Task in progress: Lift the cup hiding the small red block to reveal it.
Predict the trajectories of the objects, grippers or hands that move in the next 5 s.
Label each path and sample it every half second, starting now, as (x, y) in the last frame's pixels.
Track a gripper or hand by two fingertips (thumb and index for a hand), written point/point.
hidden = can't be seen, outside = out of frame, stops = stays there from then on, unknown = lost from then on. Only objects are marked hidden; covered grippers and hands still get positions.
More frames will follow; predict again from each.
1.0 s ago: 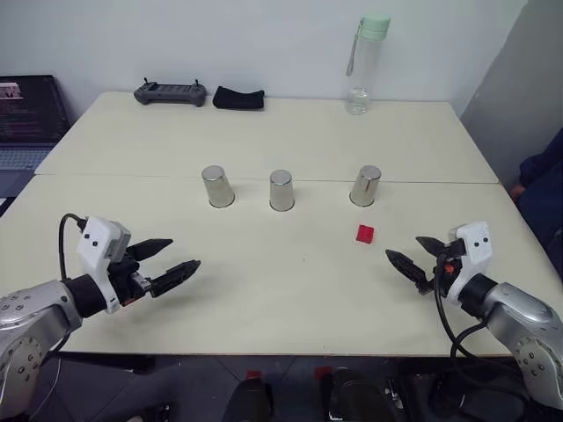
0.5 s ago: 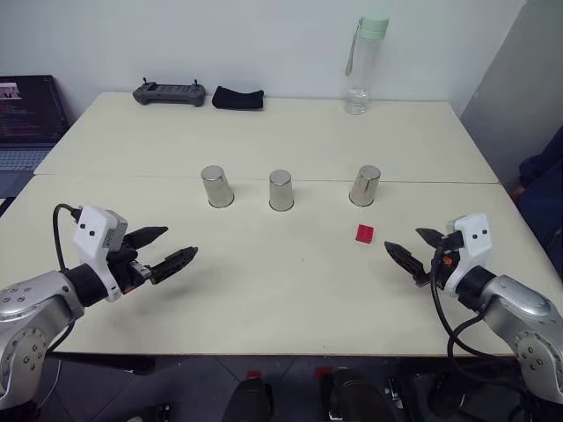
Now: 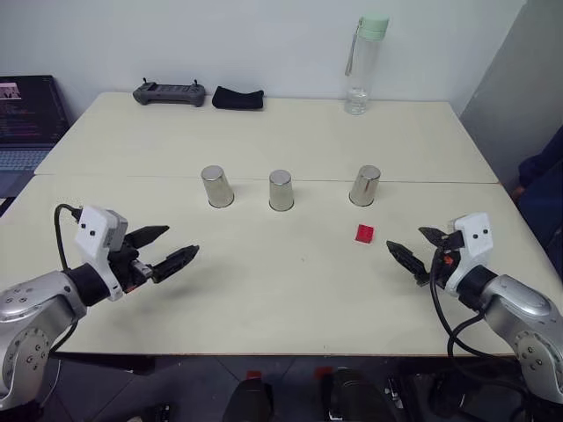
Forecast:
steel cup: (365, 186) (365, 186) (370, 207) (365, 196) (362, 185) hidden hidden (283, 189) (283, 189) (284, 189) (288, 188)
steel cup: (281, 191) (281, 191) (281, 191) (281, 191) (281, 191) (289, 192) (329, 191) (369, 191) (369, 191) (369, 191) (373, 192)
left gripper: (170, 227)/(200, 246) (170, 225)/(200, 244) (170, 222)/(201, 241) (173, 220)/(203, 241) (174, 219)/(204, 239) (173, 216)/(203, 236) (172, 214)/(202, 234) (172, 212)/(201, 232) (171, 214)/(201, 234) (181, 213)/(212, 233) (233, 199)/(262, 216)
right gripper: (386, 241)/(418, 228) (389, 239)/(421, 227) (388, 242)/(421, 229) (388, 241)/(421, 230) (387, 242)/(419, 230) (387, 242)/(420, 230) (387, 242)/(420, 230) (387, 243)/(420, 230) (385, 242)/(417, 230) (377, 240)/(408, 226) (356, 241)/(383, 222)
hand on the left: outside (456, 164)/(437, 160) (384, 221)/(349, 220) (375, 210)/(348, 202) (372, 200)/(346, 192) outside outside (324, 171)/(296, 158) outside outside outside
hand on the right: outside outside outside outside outside (293, 175)/(278, 185) (343, 157)/(330, 173) (392, 139)/(382, 162) outside outside outside

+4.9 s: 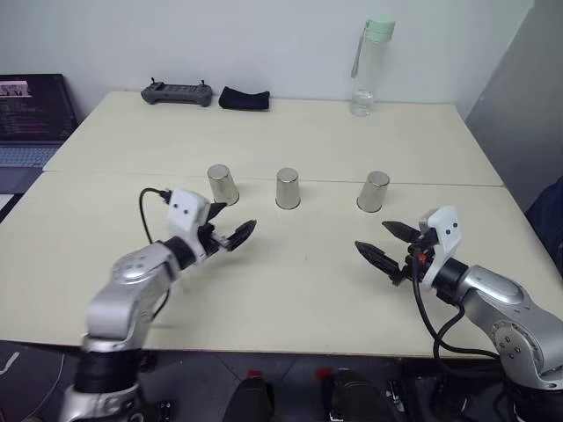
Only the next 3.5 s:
steel cup: (288, 188) (289, 188) (290, 184) (290, 176) (291, 169) (264, 189) (252, 207) (254, 211)
left gripper: (227, 203)/(256, 221) (259, 184)/(287, 197) (271, 175)/(298, 186) (275, 169)/(299, 178) (279, 162)/(301, 170) (250, 183)/(275, 190) (238, 199)/(264, 206) (238, 201)/(267, 209)

